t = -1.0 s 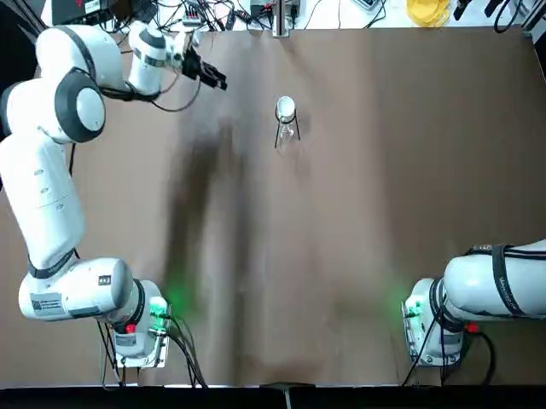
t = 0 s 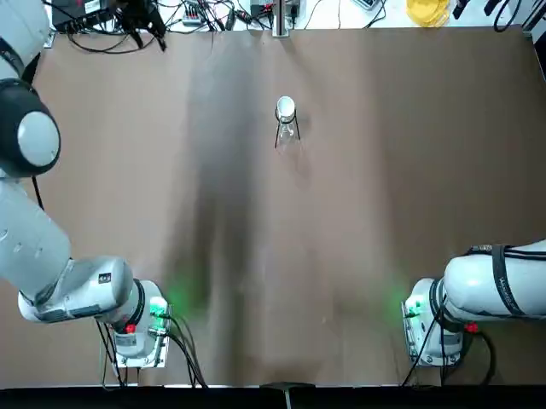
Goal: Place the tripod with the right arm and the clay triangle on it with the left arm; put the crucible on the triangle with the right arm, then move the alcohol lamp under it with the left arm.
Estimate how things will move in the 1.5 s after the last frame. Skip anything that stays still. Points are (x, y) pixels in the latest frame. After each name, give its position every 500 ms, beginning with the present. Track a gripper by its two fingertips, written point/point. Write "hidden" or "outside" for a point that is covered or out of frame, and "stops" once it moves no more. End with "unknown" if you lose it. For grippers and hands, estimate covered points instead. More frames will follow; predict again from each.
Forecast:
left gripper: (142, 49)/(164, 50) (113, 30)/(142, 35) (107, 28)/(138, 32) (107, 28)/(138, 32)

